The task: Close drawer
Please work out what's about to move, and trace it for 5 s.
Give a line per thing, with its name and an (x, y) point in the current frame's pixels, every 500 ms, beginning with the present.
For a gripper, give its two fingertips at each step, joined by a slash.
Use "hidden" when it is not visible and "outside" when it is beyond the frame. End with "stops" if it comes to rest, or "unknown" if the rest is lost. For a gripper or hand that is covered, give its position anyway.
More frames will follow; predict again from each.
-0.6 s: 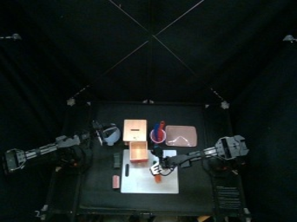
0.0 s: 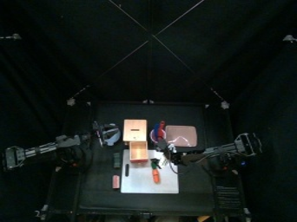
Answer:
robot's left gripper: (117, 127)/(119, 135) (117, 126)/(119, 134) (116, 124)/(119, 132) (121, 115)/(125, 122) (130, 110)/(132, 113) (135, 109)/(137, 112) (135, 110)/(137, 112) (135, 110)/(137, 112) (136, 112)/(137, 115) (137, 114)/(139, 117) (137, 114)/(138, 117)
robot's right gripper: (151, 160)/(157, 152) (149, 156)/(152, 145) (148, 156)/(151, 146) (148, 155)/(151, 148) (152, 150)/(152, 150) (148, 150)/(148, 149) (145, 150)/(145, 149) (148, 150)/(148, 149) (140, 161)/(140, 161) (133, 168)/(134, 167) (132, 168)/(132, 167)

